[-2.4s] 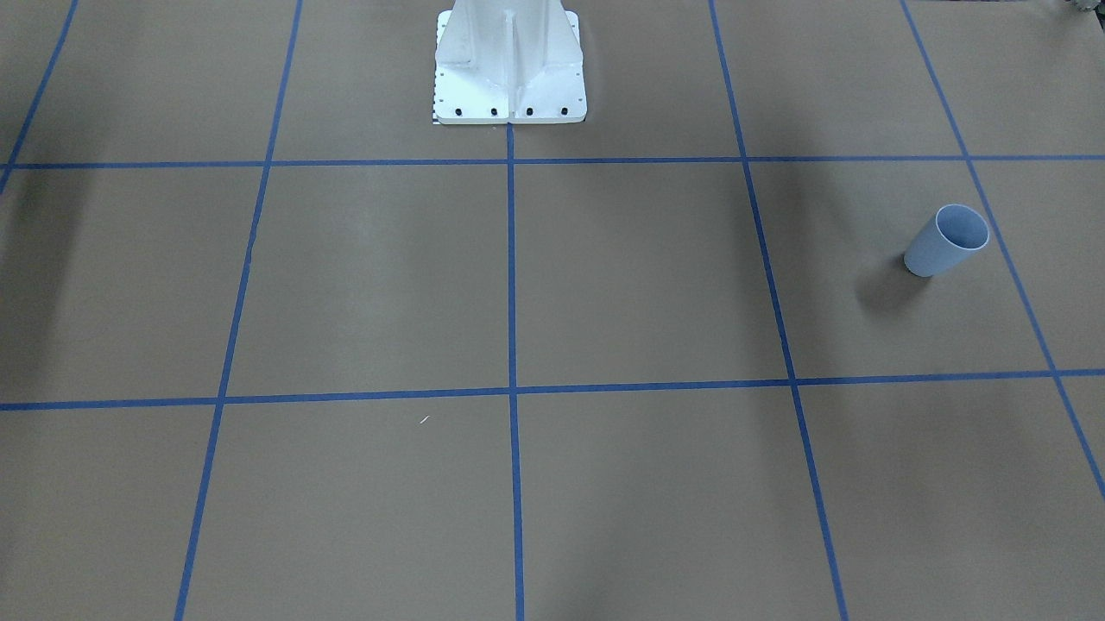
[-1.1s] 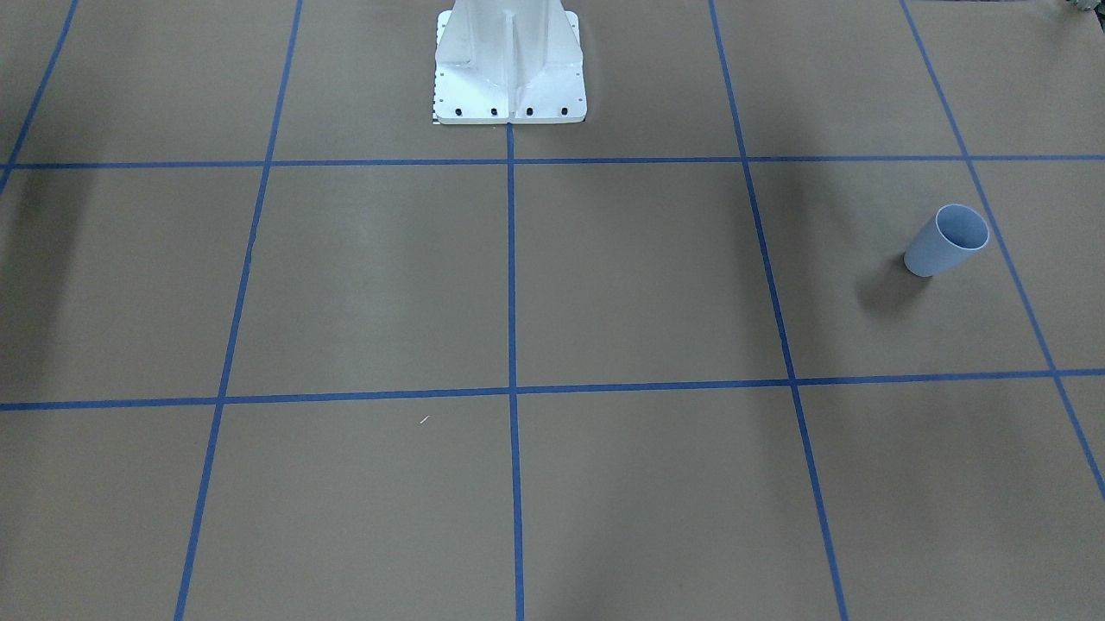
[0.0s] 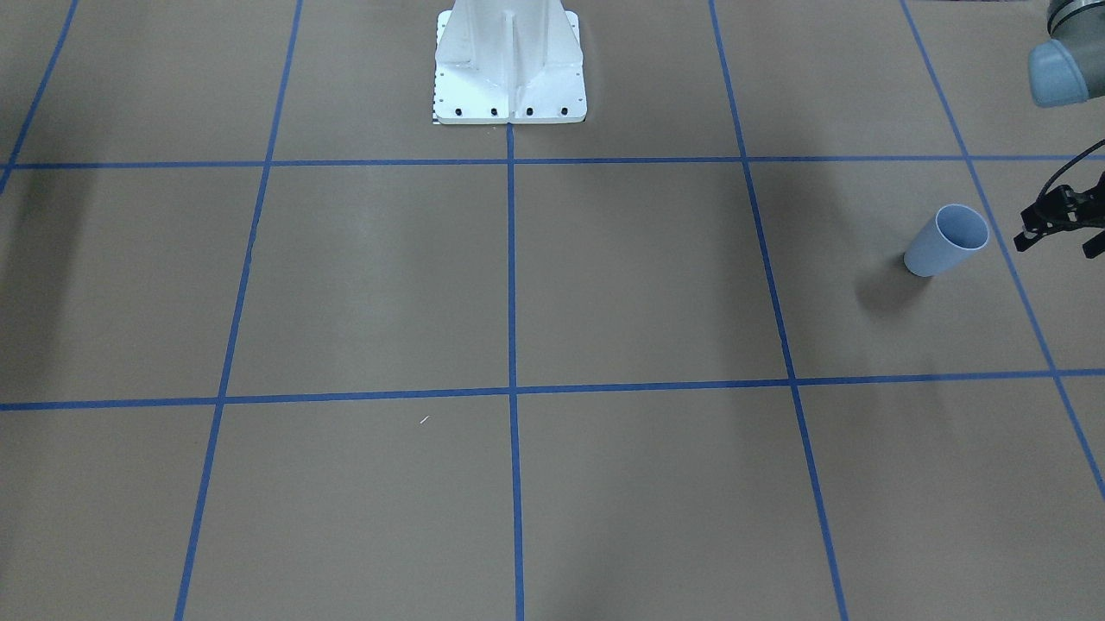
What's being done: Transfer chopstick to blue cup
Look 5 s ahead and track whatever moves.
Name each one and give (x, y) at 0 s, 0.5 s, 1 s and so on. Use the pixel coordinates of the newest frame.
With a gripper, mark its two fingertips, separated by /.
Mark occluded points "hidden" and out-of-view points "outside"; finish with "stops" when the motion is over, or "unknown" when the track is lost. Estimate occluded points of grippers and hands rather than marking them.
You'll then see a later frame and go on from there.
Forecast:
blue cup: (946, 240) (946, 240) (946, 240) (942, 239) (935, 237) (928, 235) (849, 235) (656, 240) (603, 255) (544, 295) (515, 315)
robot's left gripper: (1083, 255)/(1019, 248) (1045, 242)/(986, 233) (1033, 238)/(975, 228) (1011, 237)/(955, 227) (976, 236)/(960, 233) (953, 232)/(950, 232) (886, 236)/(883, 236) (681, 230)/(678, 231) (571, 273)/(567, 274) (547, 288)/(544, 289) (540, 295)/(537, 296)

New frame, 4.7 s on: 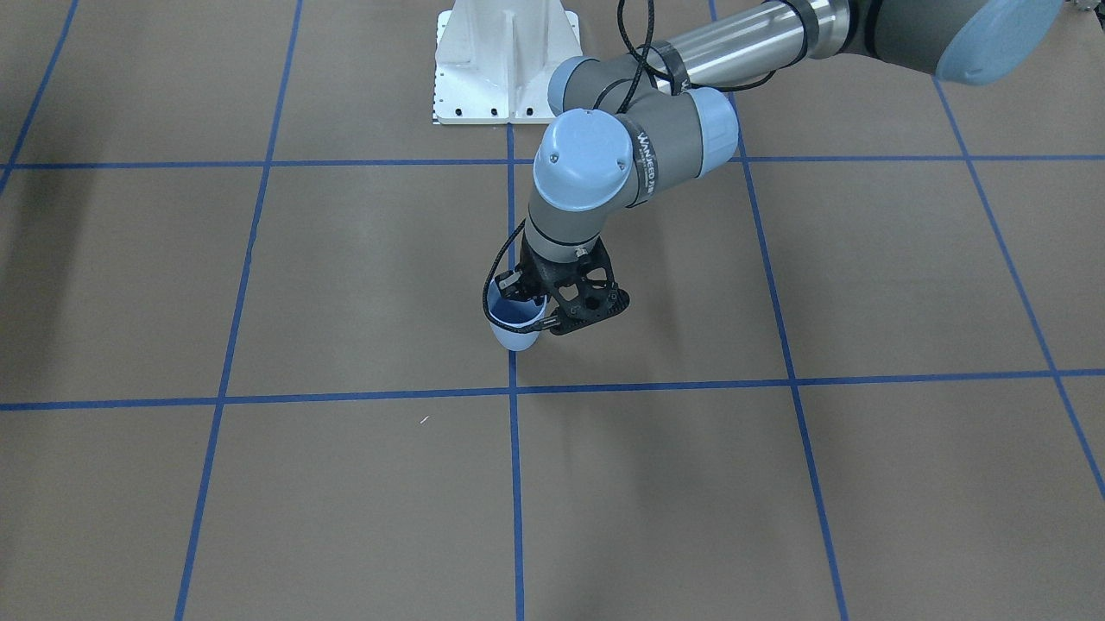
robot's left gripper: (543, 294)/(540, 295) (537, 295)/(534, 296) (544, 292)/(518, 299) (624, 262)/(561, 280) (671, 235)/(605, 252) stops

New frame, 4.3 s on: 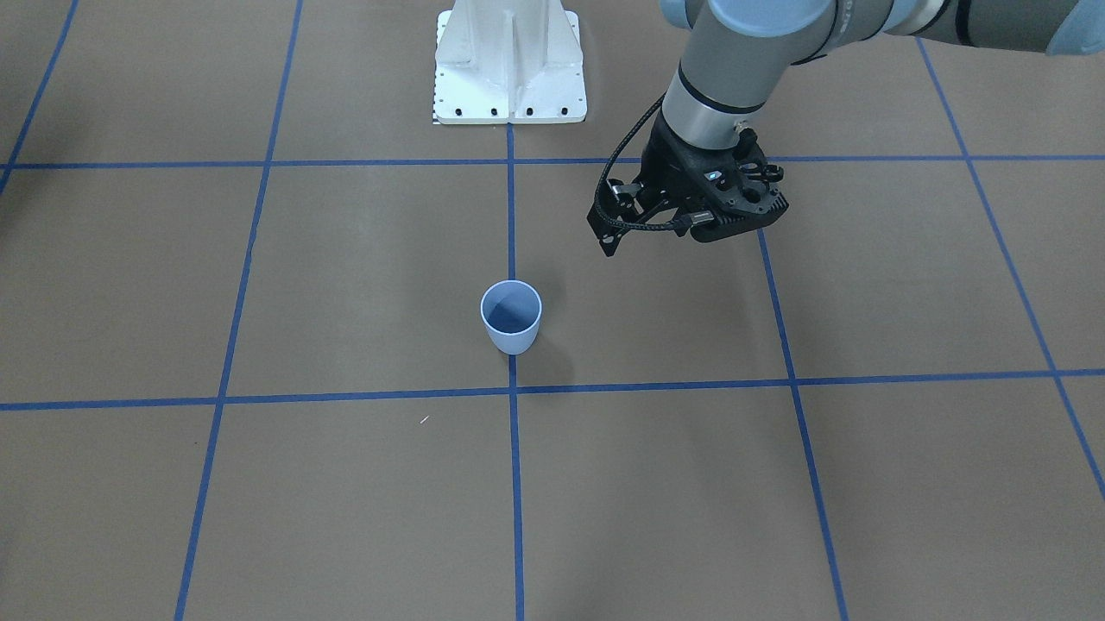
robot's left gripper: (673, 232)/(608, 249) (676, 233)/(612, 250) (677, 231)/(613, 248) (680, 232)/(616, 249) (682, 232)/(618, 250) (686, 231)/(623, 249) (704, 228)/(639, 243) (757, 244)/(689, 254) (800, 258)/(729, 265) (931, 295)/(855, 297) outside/(1049, 326)
robot's right gripper: outside outside outside outside outside outside outside outside outside (99, 258)/(91, 256) (327, 225)/(319, 223)

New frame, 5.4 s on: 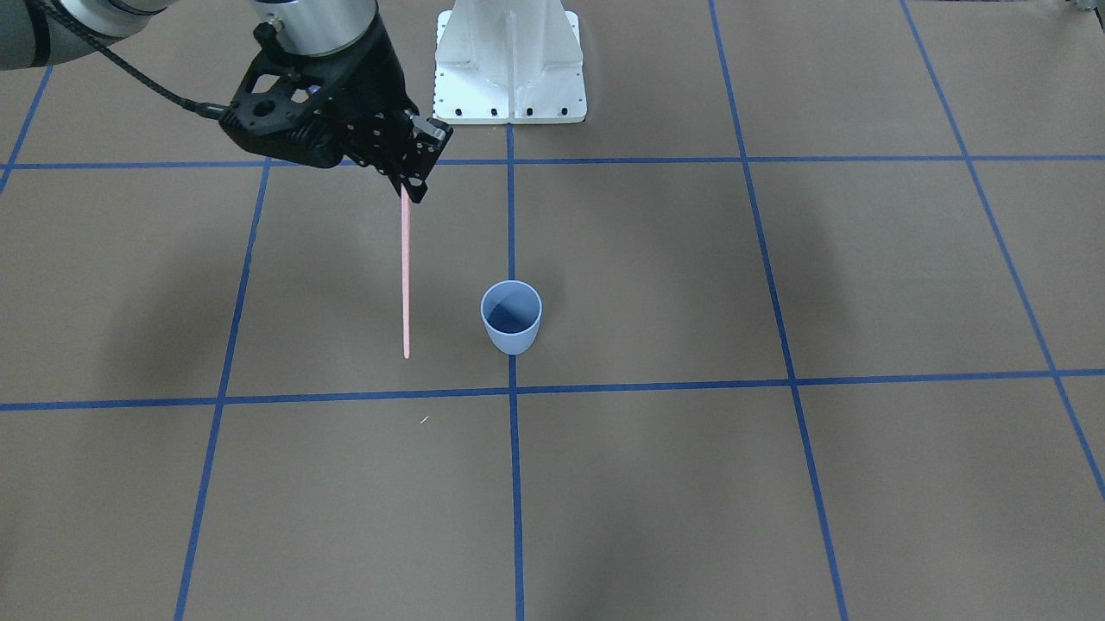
pink chopstick: (406, 269) (452, 257) (498, 246) (521, 246) (521, 257) (520, 269) stops
robot's right gripper: (422, 198)/(415, 196) (496, 168)/(489, 167) (533, 179)/(526, 178) (534, 182)/(527, 181) (529, 197)/(522, 196) (532, 220)/(526, 219) (542, 232)/(512, 227) (485, 242)/(414, 238) (276, 282)/(202, 279) (1, 296)/outside outside

